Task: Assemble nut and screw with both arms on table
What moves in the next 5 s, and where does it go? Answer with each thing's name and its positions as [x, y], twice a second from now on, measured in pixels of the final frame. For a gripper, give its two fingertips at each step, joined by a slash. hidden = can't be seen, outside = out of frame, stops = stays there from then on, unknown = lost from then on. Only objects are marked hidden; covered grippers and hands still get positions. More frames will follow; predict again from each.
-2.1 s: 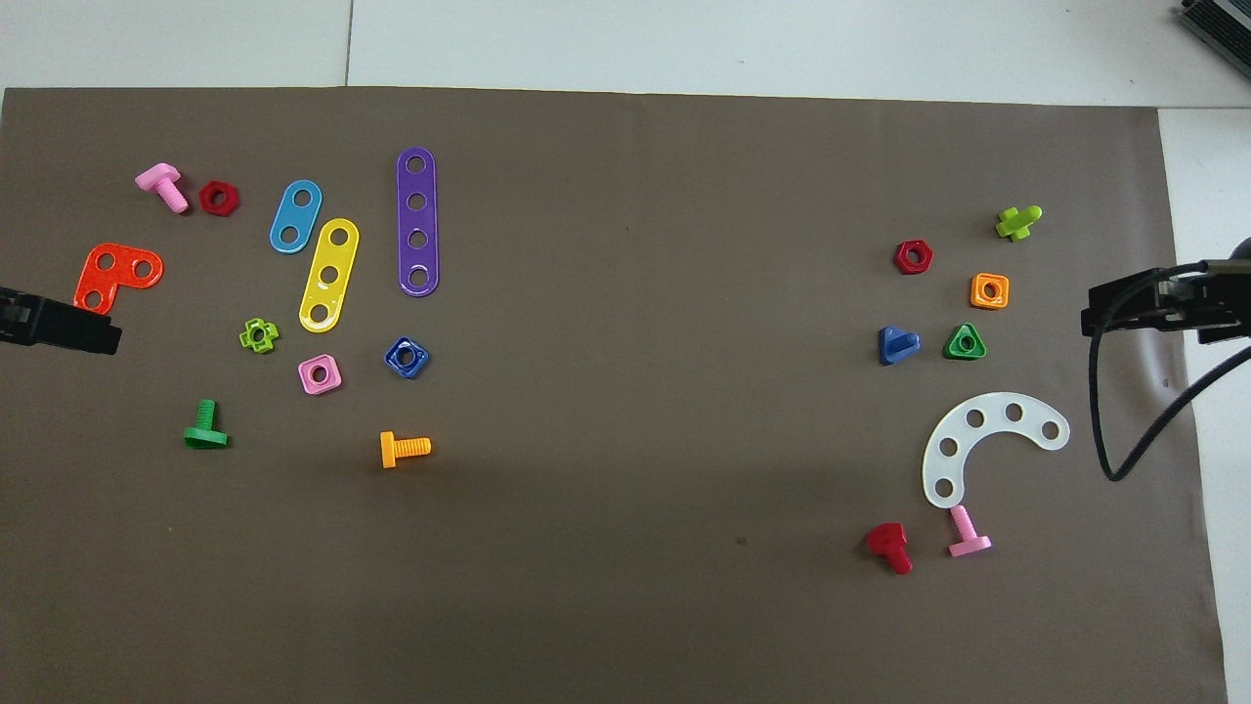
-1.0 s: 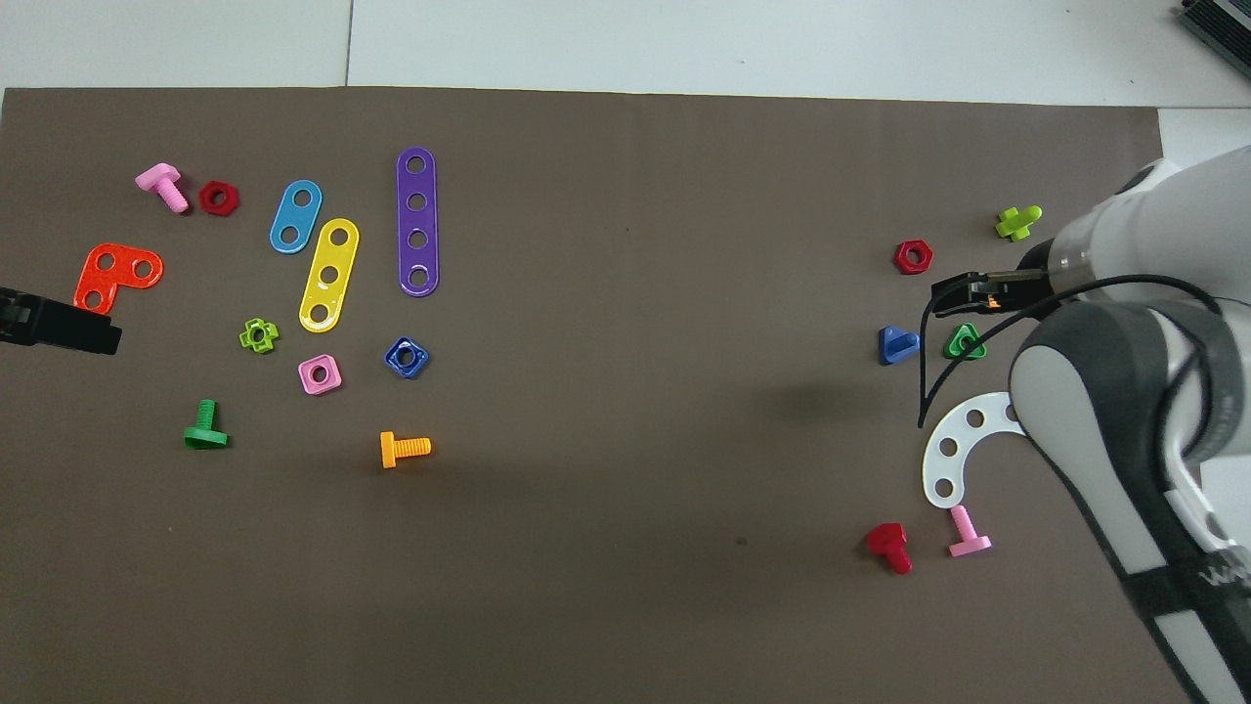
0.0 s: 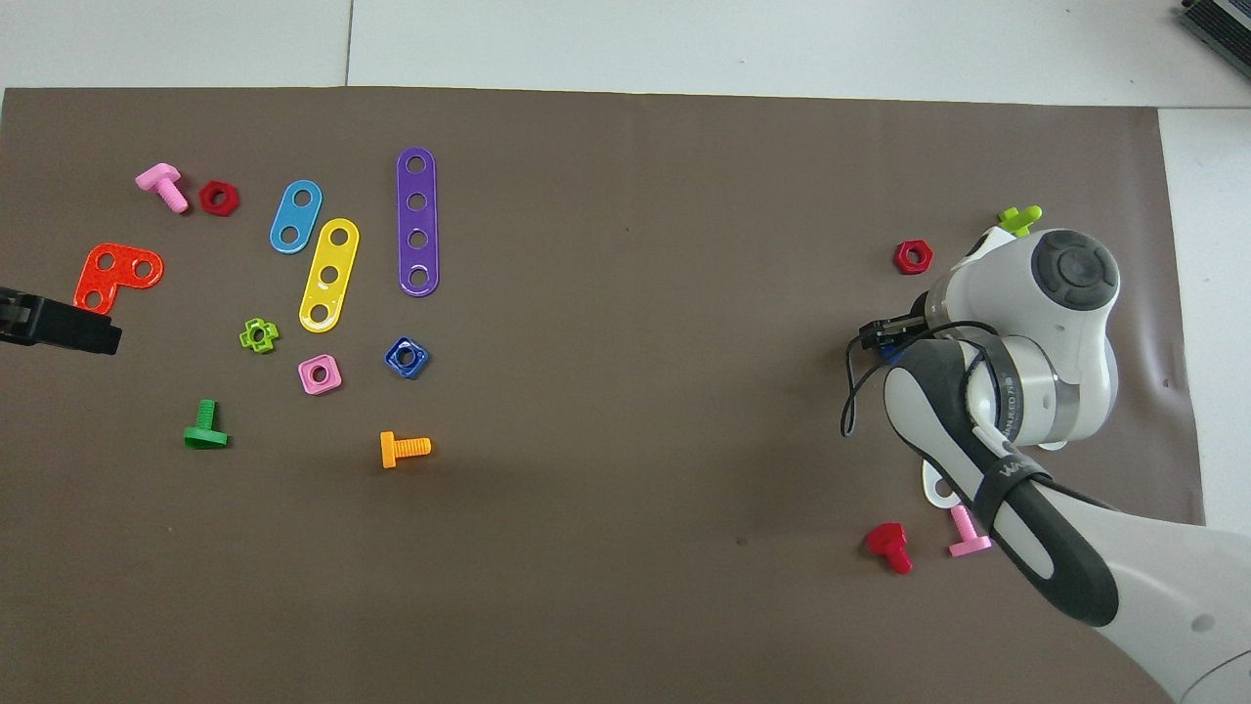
blue triangular-head screw: [897, 346] [897, 346] [897, 346] [872, 334] [814, 307] hidden hidden hidden hidden [573, 358] [573, 358]
robot's right gripper: [925, 334]/[873, 341] [923, 334]/[878, 341] [908, 335]/[893, 337] [908, 327]/[894, 329] [846, 280]/[830, 280] [661, 324]/[646, 323] [580, 346]/[566, 345] [585, 350]/[567, 348] [658, 301]/[585, 280] [912, 231]/[827, 208] [1107, 255]/[1009, 230]

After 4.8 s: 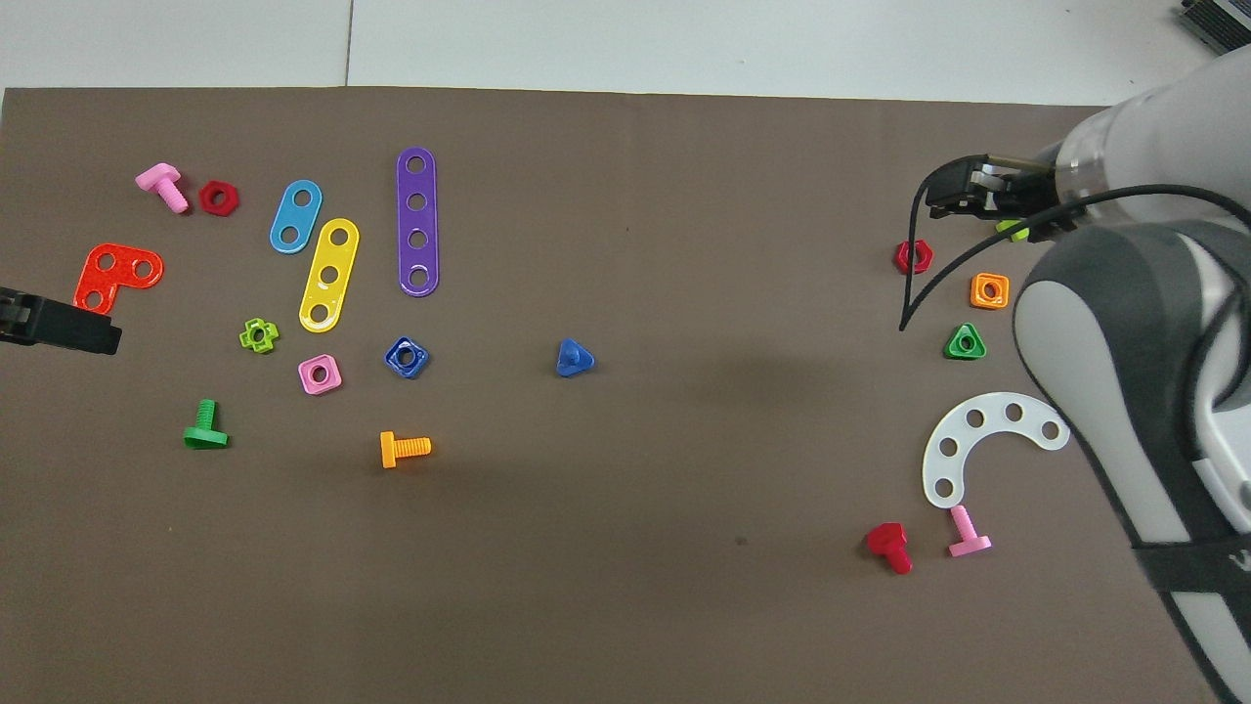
robot's left gripper: [102, 338]/outside [105, 338]/outside [117, 308]/[5, 287] [167, 278]/[62, 256] [293, 287]/[206, 269] [354, 294]/[275, 278] [390, 301]/[318, 288] [424, 334]/[357, 320] [435, 351]/[371, 335] [433, 354]/[377, 340] [423, 351]/[390, 343]
robot's right gripper: [1032, 229]/[941, 208] [1171, 286]/[1064, 264] [1196, 335]/[1087, 324] [1189, 339]/[1080, 332] [1205, 351]/[1092, 345] [1209, 353]/[1096, 347] [1209, 355]/[1096, 349] [1208, 355]/[1095, 349] [1206, 345]/[1093, 339] stops

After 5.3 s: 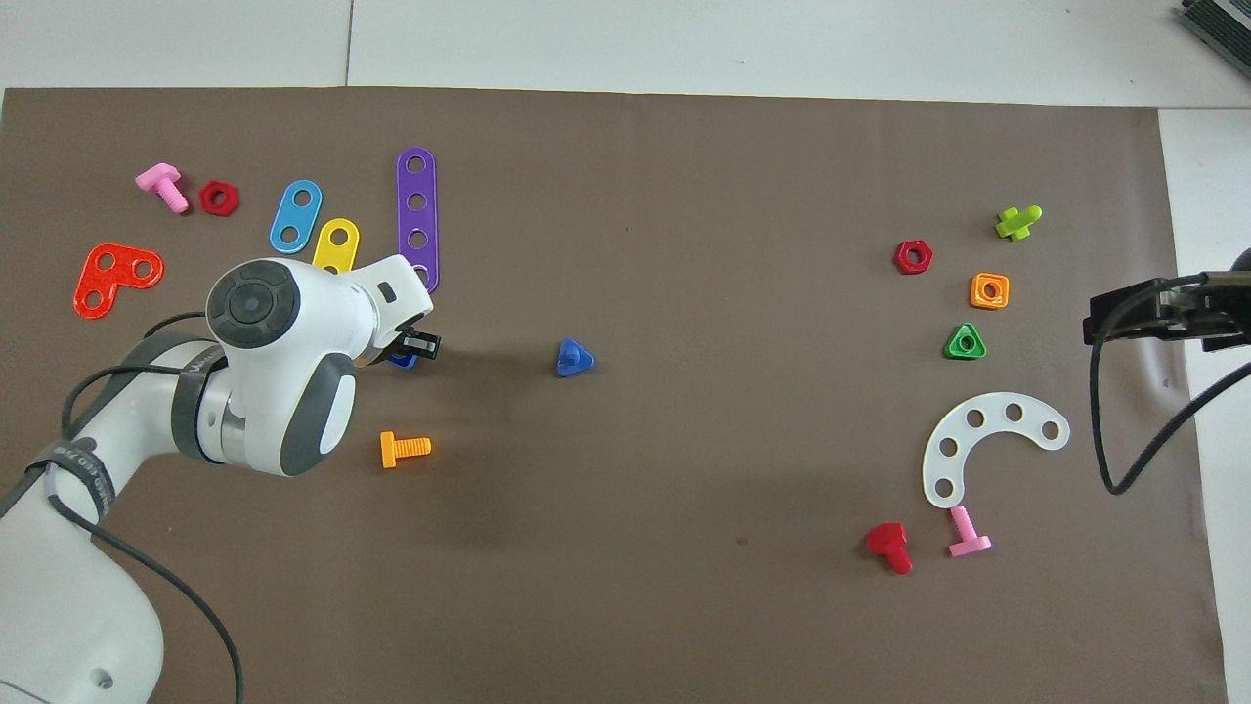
blue square nut: [401, 352] [419, 300] [488, 310] [550, 339] [569, 348] stops
robot's left gripper: [419, 338]/[386, 330] [433, 284]/[396, 277] [508, 294]/[471, 289] [571, 327]/[534, 322] [581, 331]/[545, 326] [593, 336]/[558, 331] [593, 337]/[558, 332] [590, 337]/[555, 331] [586, 342]/[552, 335] [600, 342]/[544, 331] [581, 334]/[508, 319]

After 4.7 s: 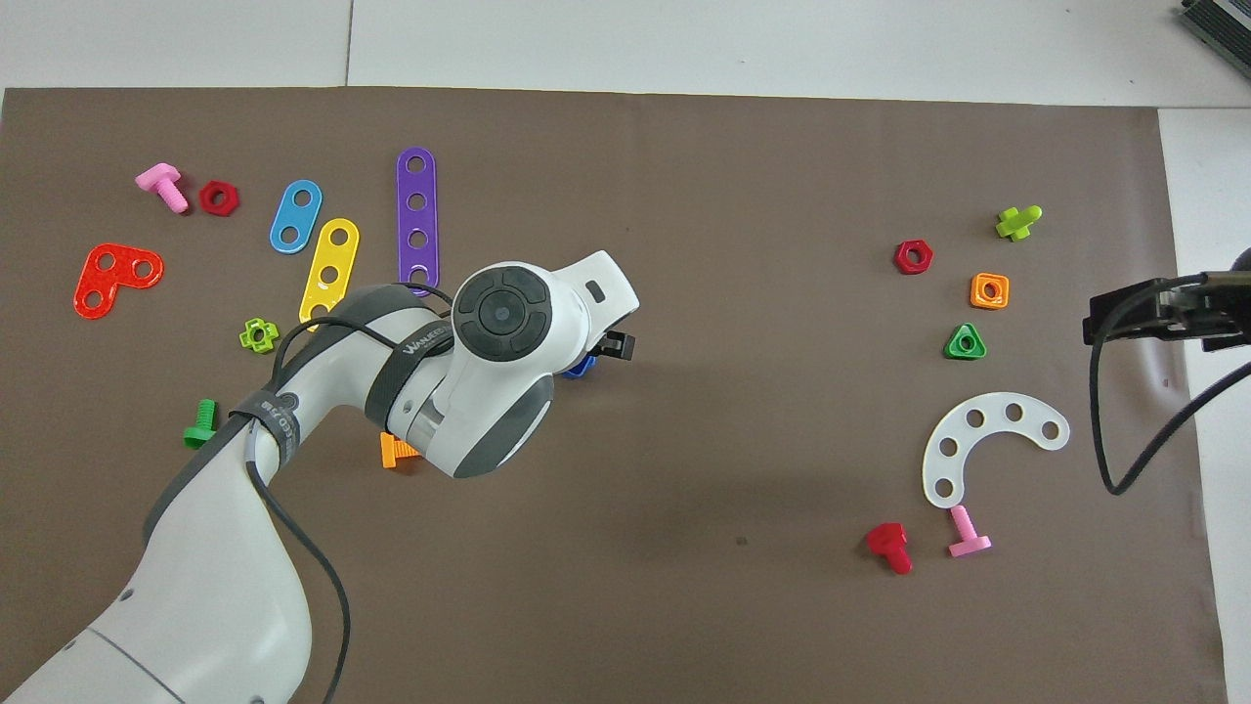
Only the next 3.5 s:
robot's left gripper: [606, 340]/[537, 326] [538, 333]/[461, 315] [434, 327]/[350, 306] [309, 316]/[215, 301] [189, 311]/[80, 301] [120, 317]/[4, 314] [97, 327]/outside [95, 333]/outside

